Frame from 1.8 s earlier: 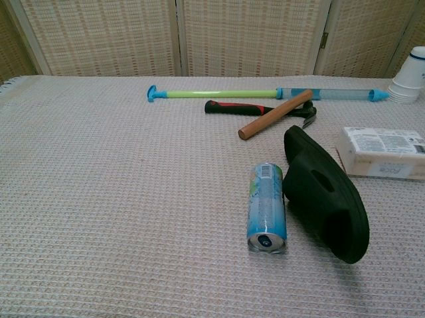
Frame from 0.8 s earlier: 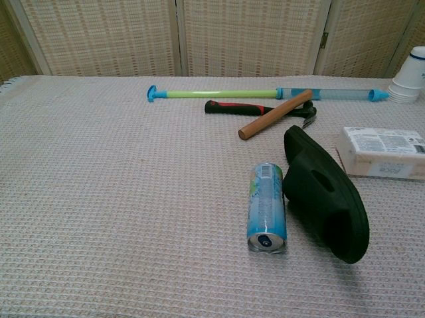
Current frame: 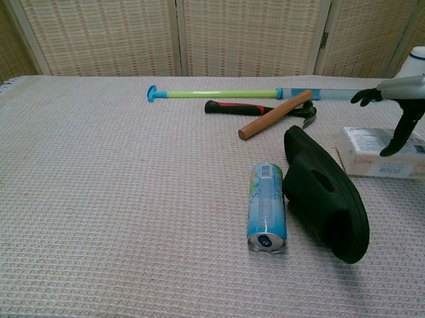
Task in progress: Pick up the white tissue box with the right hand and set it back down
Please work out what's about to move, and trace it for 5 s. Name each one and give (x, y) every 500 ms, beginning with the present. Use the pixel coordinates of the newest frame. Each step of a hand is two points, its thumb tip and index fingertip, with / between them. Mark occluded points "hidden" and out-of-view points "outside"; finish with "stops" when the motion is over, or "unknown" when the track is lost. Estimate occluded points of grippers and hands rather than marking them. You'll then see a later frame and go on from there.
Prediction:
white and peach tissue pack: (388, 152) (388, 152) (387, 154) (384, 153) (367, 139) (369, 103) (380, 106) (375, 125) (375, 136) (377, 143) (379, 143)
black and silver robot hand: (382, 154)/(351, 102) (375, 172)/(344, 122) (371, 169)/(345, 127) (365, 164)/(344, 128) (347, 142)/(337, 106) (372, 90)/(363, 59) (389, 95)/(379, 61) (384, 114)/(374, 82) (386, 126)/(375, 94) (390, 135)/(377, 101) (392, 140)/(376, 97)

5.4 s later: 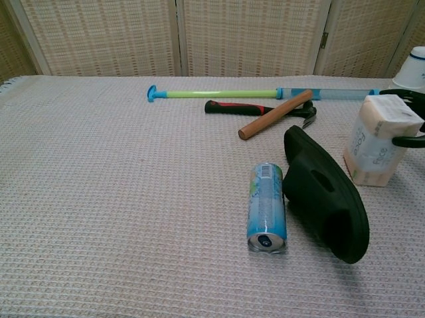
white and peach tissue pack: (381, 140) (381, 140) (381, 140) (381, 140) (381, 140) (381, 140) (381, 140) (382, 141) (375, 133) (380, 107) (388, 98)
black and silver robot hand: (393, 141)/(379, 93) (405, 124)/(389, 59) (410, 113)/(381, 44) (418, 121)/(384, 59) (407, 129)/(371, 77) (400, 135)/(364, 85) (398, 137)/(364, 94) (398, 136)/(370, 99) (392, 126)/(370, 89) (407, 104)/(392, 66) (423, 99)/(412, 63)

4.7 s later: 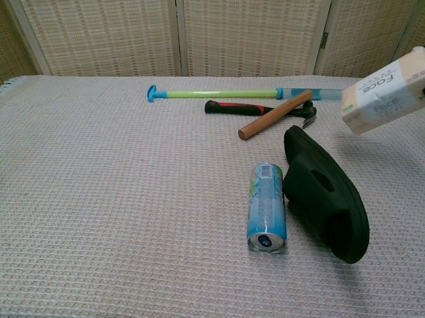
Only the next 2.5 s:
white and peach tissue pack: (390, 91) (386, 103) (375, 123) (378, 137) (385, 147) (391, 150)
black and silver robot hand: (424, 92)/(413, 55) (423, 106)/(412, 70) (409, 125)/(398, 90) (409, 142)/(396, 108) (417, 157)/(400, 122) (423, 162)/(401, 124)

